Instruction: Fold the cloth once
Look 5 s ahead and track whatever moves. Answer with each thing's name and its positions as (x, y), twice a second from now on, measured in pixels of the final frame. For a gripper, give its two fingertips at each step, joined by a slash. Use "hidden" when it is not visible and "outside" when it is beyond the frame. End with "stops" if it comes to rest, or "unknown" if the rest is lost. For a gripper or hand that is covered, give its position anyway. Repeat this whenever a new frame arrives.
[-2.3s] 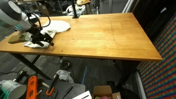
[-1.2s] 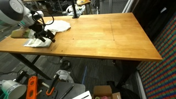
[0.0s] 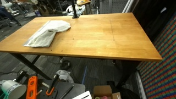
gripper: (55, 14)/(46, 12) (57, 13)/(47, 12) (59, 14)/(50, 13) (61, 16)/(51, 14) (60, 17)/(51, 16) (59, 16)/(49, 15) (59, 16)/(49, 13) (61, 18)/(51, 15) (60, 18)/(50, 14) (62, 22)/(53, 18) (66, 25)/(57, 21)

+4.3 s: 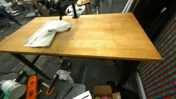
gripper: (61, 20)/(52, 16) (65, 24)/(56, 20) (67, 27)/(59, 23) (70, 27)/(63, 23) (71, 28)/(64, 24) (69, 29)/(66, 27) (68, 28)/(66, 28) (65, 25)/(64, 24) (61, 22)/(60, 21) (55, 20)/(53, 19) (48, 18)/(46, 17)

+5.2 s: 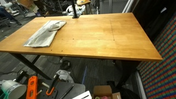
gripper: (45, 17)/(44, 16) (51, 19)/(46, 18) (56, 22)/(49, 22) (54, 24)/(47, 25) (56, 24)/(50, 25) (57, 25)/(54, 25) (57, 25)/(56, 25) (56, 23)/(55, 23) (52, 21)/(50, 21) (55, 22)/(50, 22) (56, 23)/(51, 23)

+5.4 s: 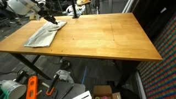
gripper: (57, 24)/(55, 24) (58, 24)/(58, 24) (58, 23)/(57, 23) (55, 22)/(52, 22) (55, 24)/(49, 25) (56, 25)/(52, 25) (57, 26)/(56, 26) (56, 25)/(55, 25) (49, 20)/(49, 20) (45, 19)/(45, 19) (41, 20)/(41, 20)

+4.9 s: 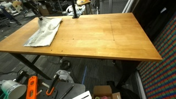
gripper: (42, 20)/(42, 19) (39, 17)/(39, 17) (43, 15)/(43, 15) (44, 20)/(42, 18) (50, 18)/(44, 16) (56, 20)/(50, 19) (60, 22)/(55, 21) (65, 22)/(60, 21) (68, 20)/(63, 19) (70, 19)/(65, 18) (65, 15)/(59, 15)

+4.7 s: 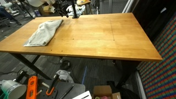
gripper: (68, 17)/(63, 17) (62, 16)/(54, 18) (49, 25)/(39, 27) (33, 35)/(22, 36) (32, 37)/(20, 38) (28, 40)/(14, 43) (29, 40)/(16, 43) (32, 41)/(21, 43) (31, 43)/(26, 44) (29, 43)/(29, 43) (30, 41)/(29, 41)

